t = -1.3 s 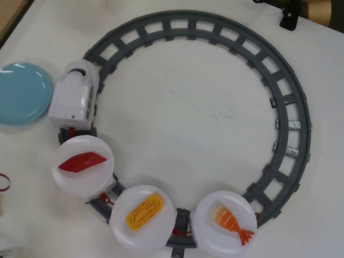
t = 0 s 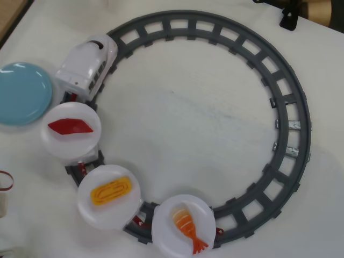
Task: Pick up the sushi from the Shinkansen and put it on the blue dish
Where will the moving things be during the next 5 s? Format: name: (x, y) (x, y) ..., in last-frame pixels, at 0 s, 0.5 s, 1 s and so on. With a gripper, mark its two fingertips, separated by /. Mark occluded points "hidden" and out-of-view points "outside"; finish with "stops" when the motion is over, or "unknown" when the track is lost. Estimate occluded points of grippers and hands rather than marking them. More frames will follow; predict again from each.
yellow egg sushi: (111, 191) (101, 180) (91, 169) (83, 156) (78, 143) (74, 131) (70, 121) (66, 111) (51, 104) (30, 99) (9, 94)
white toy Shinkansen train: (87, 67) (94, 58) (103, 49) (112, 41) (123, 34) (135, 28) (146, 24) (158, 19) (170, 17) (183, 17) (195, 17)
red tuna sushi: (70, 126) (69, 113) (70, 99) (72, 86) (76, 73) (82, 61) (89, 52) (96, 42) (105, 33) (116, 25) (126, 17)
orange shrimp sushi: (188, 227) (172, 225) (156, 221) (140, 216) (126, 208) (113, 199) (103, 188) (93, 178) (85, 165) (79, 151) (73, 136)
train car with white plate: (71, 133) (70, 120) (70, 106) (72, 93) (77, 82) (83, 70) (90, 60) (97, 50) (106, 41) (117, 33) (127, 26)
train car with white plate: (110, 197) (99, 187) (90, 175) (81, 163) (76, 150) (73, 137) (72, 124) (70, 111) (72, 98) (77, 85) (81, 73)
train car with white plate: (184, 227) (169, 225) (153, 221) (138, 216) (125, 208) (112, 199) (102, 189) (92, 179) (84, 166) (79, 153) (73, 139)
white robot gripper: outside outside outside outside (41, 90)/(49, 130) (58, 103)/(61, 143) (58, 100)/(60, 132) (58, 98)/(59, 121) outside outside outside

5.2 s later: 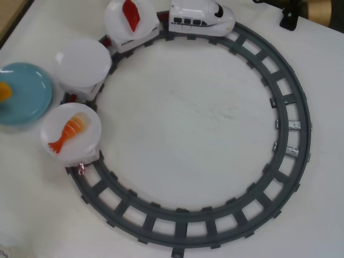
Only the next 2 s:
white toy Shinkansen train: (200, 17) (213, 20) (225, 24) (236, 28) (247, 33)
red tuna sushi: (131, 14) (144, 10) (157, 6) (170, 5) (182, 4)
orange shrimp sushi: (71, 131) (69, 116) (69, 102) (72, 88) (74, 75)
train car with white plate: (132, 23) (144, 18) (156, 14) (169, 12) (181, 10)
train car with white plate: (83, 68) (91, 57) (100, 47) (110, 38) (120, 30)
train car with white plate: (71, 133) (70, 119) (71, 106) (74, 94) (77, 81)

